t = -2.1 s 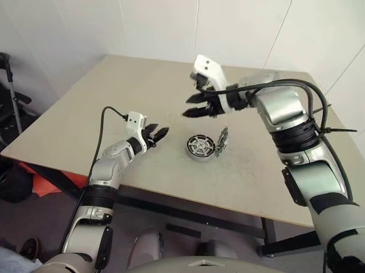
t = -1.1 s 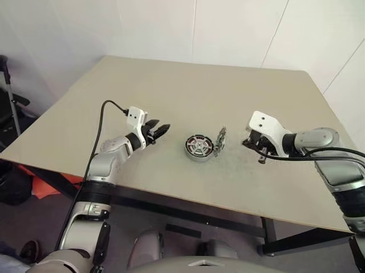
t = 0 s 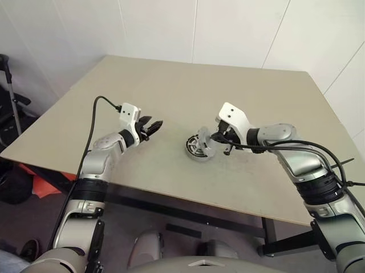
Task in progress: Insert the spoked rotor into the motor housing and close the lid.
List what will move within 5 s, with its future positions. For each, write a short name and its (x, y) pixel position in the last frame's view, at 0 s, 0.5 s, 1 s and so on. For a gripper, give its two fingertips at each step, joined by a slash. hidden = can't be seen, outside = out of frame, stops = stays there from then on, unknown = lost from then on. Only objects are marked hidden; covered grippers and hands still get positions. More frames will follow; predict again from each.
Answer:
round silver motor lid: (206, 142) (200, 143) (199, 144) (198, 144) (199, 144) (199, 145) (200, 145) (199, 145) (199, 145) (199, 146) (199, 148)
left gripper: (152, 117)/(163, 121) (152, 115)/(163, 119) (149, 115)/(161, 119) (155, 117)/(166, 121) (158, 118)/(169, 123) stops
right gripper: (211, 135)/(210, 137) (198, 142)/(197, 143) (195, 141)/(194, 143) (200, 132)/(199, 135) (205, 130)/(199, 139) (203, 130)/(191, 147) (202, 134)/(191, 149) (201, 134)/(191, 148) (200, 134)/(190, 147) (200, 135)/(191, 149) (200, 137)/(191, 150)

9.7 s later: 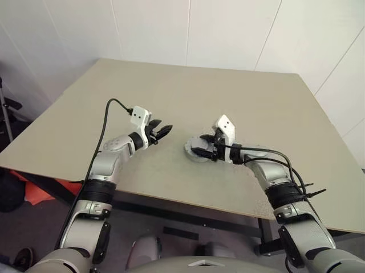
left gripper: (161, 120)/(172, 125) (161, 120)/(172, 126) (161, 121)/(172, 126) (161, 121)/(172, 126) (160, 121)/(172, 126) (160, 121)/(172, 126) (160, 121)/(172, 126) (160, 121)/(172, 126) (160, 122)/(171, 127) (161, 122)/(172, 127) (173, 122)/(181, 125)

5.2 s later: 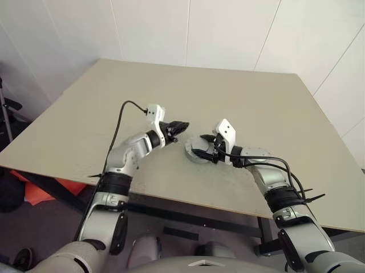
left gripper: (183, 122)/(189, 123) (192, 133)/(196, 133) (186, 142)/(189, 141) (188, 144)/(192, 143) (188, 145)/(192, 144) (188, 146)/(191, 146) (188, 146)/(191, 146) (168, 126)/(171, 125) (168, 133)/(171, 132) (169, 134)/(171, 132) (170, 138)/(173, 137)

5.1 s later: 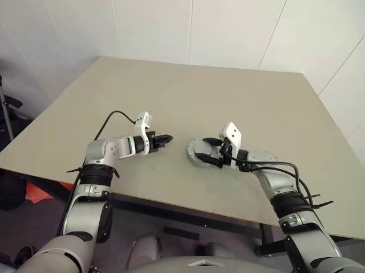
round silver motor lid: (202, 150) (202, 150) (202, 150) (202, 150) (203, 151) (204, 152) (207, 153) (210, 154) (211, 154) (206, 152) (200, 153)
round silver motor housing: (202, 154) (202, 154) (202, 154) (202, 154) (203, 154) (204, 155) (206, 156) (209, 157) (211, 158) (205, 156) (200, 157)
left gripper: (170, 139)/(173, 138) (194, 139)/(198, 138) (201, 142)/(205, 141) (199, 142)/(203, 141) (195, 141)/(199, 140) (196, 142)/(200, 141) (198, 143)/(202, 142) (199, 145)/(204, 145) (199, 147)/(204, 146) (195, 146)/(199, 145) (193, 144)/(197, 144)
right gripper: (202, 139)/(194, 154) (201, 139)/(194, 154) (202, 139)/(193, 154) (203, 137)/(194, 153) (205, 137)/(196, 154) (208, 136)/(197, 151) (213, 134)/(203, 147) (226, 142)/(221, 147) (232, 150)/(230, 149) (219, 155)/(214, 148) (209, 156)/(201, 147)

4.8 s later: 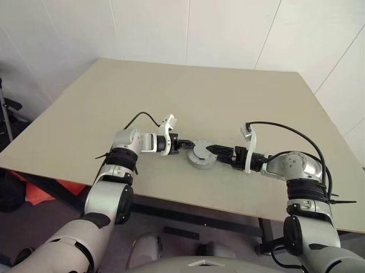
round silver motor lid: (202, 152) (195, 156) (193, 160) (193, 158) (194, 154) (195, 152) (198, 150) stops
round silver motor housing: (202, 156) (196, 160) (194, 163) (193, 161) (194, 158) (195, 155) (198, 153) stops
left gripper: (192, 146)/(196, 145) (194, 143)/(198, 142) (195, 142)/(199, 141) (193, 140)/(197, 139) (184, 134)/(187, 132) (180, 132)/(183, 130) (181, 133)/(184, 131) (189, 130)/(193, 127) (194, 140)/(198, 138) (194, 145)/(199, 144) (194, 145)/(198, 144)
right gripper: (213, 156)/(206, 147) (204, 155)/(193, 146) (202, 158)/(193, 151) (201, 156)/(192, 149) (200, 150)/(192, 143) (201, 146)/(192, 138) (201, 138)/(196, 132) (210, 129)/(206, 124) (221, 125)/(217, 120) (230, 135)/(226, 132) (226, 150)/(223, 148)

